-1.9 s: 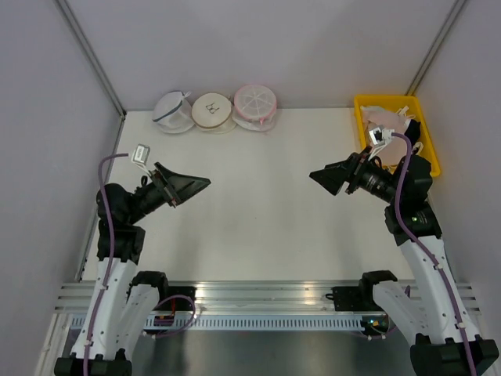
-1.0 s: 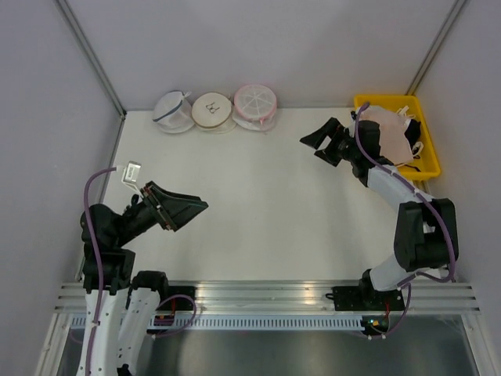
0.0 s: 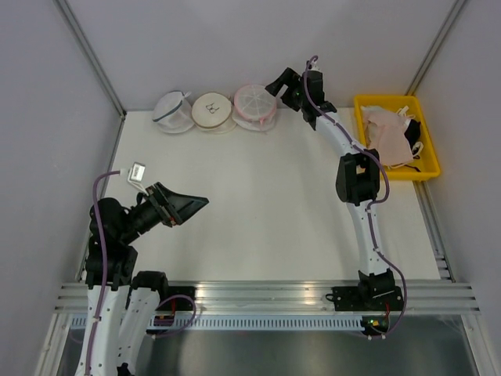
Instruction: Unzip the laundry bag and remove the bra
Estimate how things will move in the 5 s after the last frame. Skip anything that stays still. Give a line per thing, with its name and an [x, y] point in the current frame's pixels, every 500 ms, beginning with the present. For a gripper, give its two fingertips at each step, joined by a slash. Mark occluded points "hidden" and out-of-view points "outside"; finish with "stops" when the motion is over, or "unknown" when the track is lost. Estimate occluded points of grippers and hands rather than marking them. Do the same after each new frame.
pink-trimmed white mesh laundry bag: [255, 107] [255, 107] [253, 110] [269, 132] [274, 175] [280, 196] [291, 205] [299, 213] [303, 213] [306, 213] [301, 213]
robot's left gripper: [197, 200]/[207, 198] [196, 201]/[207, 198] [197, 202]/[208, 197] [195, 207]/[207, 200] [217, 209]/[225, 197] [248, 213]/[255, 198] [262, 222]/[270, 203] [276, 231]/[282, 210] [287, 237]/[291, 215] [292, 240]/[294, 217] [287, 224]/[286, 205]
robot's right gripper: [268, 89]/[284, 99] [266, 101]/[280, 112] [267, 105]/[267, 105] [274, 116]/[274, 116] [272, 164]/[272, 164] [290, 179]/[290, 179] [304, 187]/[304, 187] [300, 196]/[300, 196] [302, 199]/[302, 199] [303, 198]/[303, 198] [305, 204]/[305, 204]

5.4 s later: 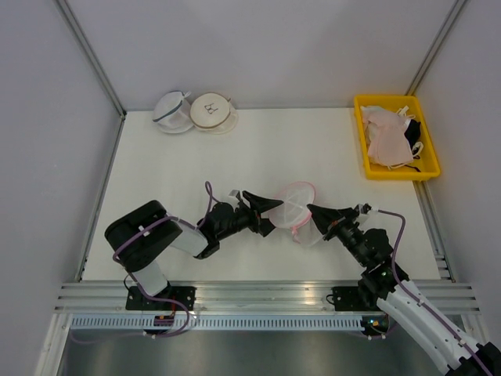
pink-trimmed white mesh laundry bag: [297, 214] [286, 217] [266, 221] [258, 221] [256, 225] [260, 226] [262, 225] [263, 225] [263, 228] stops
robot's left gripper: [284, 218]/[283, 201] [276, 209]/[275, 207] [257, 211]/[257, 211] [253, 211]/[253, 211] [252, 207]/[252, 207] [255, 217]/[255, 217] [256, 210]/[256, 210] [257, 211]/[257, 211] [255, 213]/[255, 213] stops
robot's right gripper: [307, 206]/[307, 206] [307, 209]/[307, 210] [301, 196]/[304, 200] [279, 226]/[284, 227] [273, 233]/[279, 232] [268, 235]/[275, 232] [274, 240]/[281, 236] [270, 235]/[276, 231] [271, 232]/[274, 231] [273, 234]/[273, 234] [269, 240]/[274, 236]

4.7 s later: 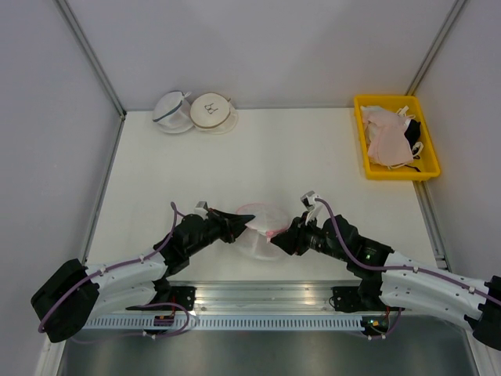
pink-trimmed white mesh laundry bag: [262, 231] [262, 231] [262, 232] [260, 233] [258, 234] [257, 225] [256, 230] [254, 231] [247, 236] [247, 239] [251, 238]
robot's left gripper: [254, 216]/[254, 216] [254, 216]/[254, 216] [254, 216]/[254, 216] [251, 218]/[251, 218] [256, 223]/[256, 223] [251, 221]/[251, 221] [236, 221]/[249, 211] [219, 244]/[230, 233] [220, 257]/[228, 241] [224, 255]/[232, 237] [229, 241]/[233, 230]
robot's right gripper: [271, 239]/[276, 236] [268, 239]/[271, 237] [271, 237]/[271, 237] [276, 244]/[276, 244] [280, 246]/[280, 246] [284, 244]/[284, 244] [286, 244]/[286, 244] [274, 247]/[274, 247] [246, 261]/[246, 261] [238, 265]/[238, 265] [241, 265]/[241, 265]

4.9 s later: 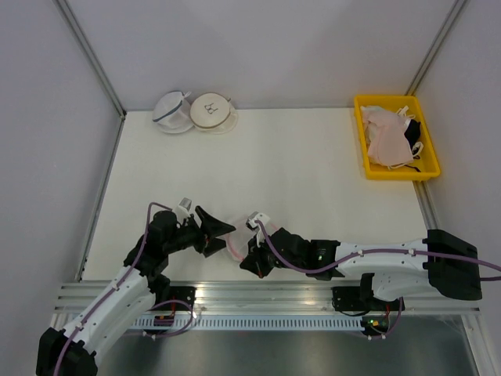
pink-trimmed white mesh laundry bag: [250, 238] [252, 238] [253, 237] [252, 236] [246, 234] [245, 233] [247, 227] [251, 224] [254, 225] [256, 227] [257, 229]
robot's left gripper: [229, 242]/[234, 227] [233, 247]/[240, 232] [234, 246]/[241, 231] [250, 244]/[251, 243] [244, 234]/[245, 232] [240, 234]/[241, 232] [244, 231]/[244, 230] [242, 220]/[257, 209] [218, 235]/[232, 225] [228, 247]/[238, 232] [237, 240]/[242, 234]
robot's right gripper: [241, 265]/[241, 265] [240, 263]/[240, 263] [242, 259]/[242, 259] [243, 257]/[243, 257] [250, 256]/[250, 256] [270, 255]/[270, 255] [281, 244]/[281, 244] [285, 235]/[285, 235] [275, 240]/[275, 240] [249, 261]/[249, 261] [244, 261]/[244, 261]

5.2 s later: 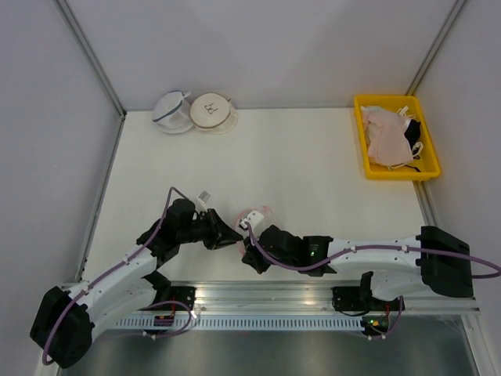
pink-trimmed white mesh laundry bag: [258, 230] [256, 232] [253, 228] [256, 220] [260, 216] [263, 214] [260, 223] [259, 225] [256, 223] [262, 215] [262, 215]
robot's left gripper: [241, 238]/[242, 237] [241, 233]/[241, 233] [237, 227]/[237, 227] [240, 223]/[240, 223] [236, 220]/[252, 210] [228, 239]/[241, 228] [238, 241]/[249, 231] [248, 233]/[248, 233] [245, 228]/[245, 228] [249, 222]/[249, 221] [238, 221]/[253, 212]
robot's right gripper: [243, 259]/[243, 259] [247, 255]/[247, 255] [264, 256]/[264, 256] [281, 243]/[281, 243] [289, 231]/[289, 231] [263, 241]/[263, 241] [249, 251]/[249, 251] [250, 251]/[250, 251] [262, 250]/[262, 250] [281, 239]/[281, 239] [280, 232]/[280, 232]

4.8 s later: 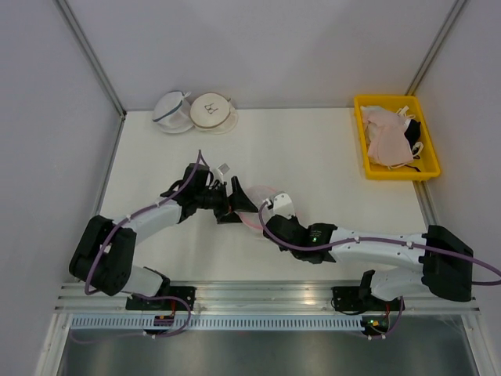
pink-trimmed white mesh laundry bag: [265, 212] [259, 221] [256, 229] [254, 232] [254, 232] [256, 231] [260, 232] [261, 233] [263, 236] [268, 238] [269, 237]
robot's left gripper: [243, 220]/[257, 210] [231, 228]/[244, 221] [233, 247]/[245, 236] [239, 236]/[250, 224] [246, 229]/[247, 227] [246, 229]/[247, 228] [244, 228]/[245, 227] [234, 231]/[244, 218] [220, 240]/[232, 227] [212, 246]/[225, 232] [211, 247]/[224, 233]
robot's right gripper: [282, 233]/[282, 233] [265, 235]/[265, 235] [249, 245]/[249, 245] [248, 251]/[248, 251] [258, 253]/[258, 253] [266, 252]/[266, 252] [276, 255]/[276, 255] [294, 248]/[294, 248] [286, 246]/[300, 237] [254, 272]/[264, 259] [256, 261]/[258, 258]

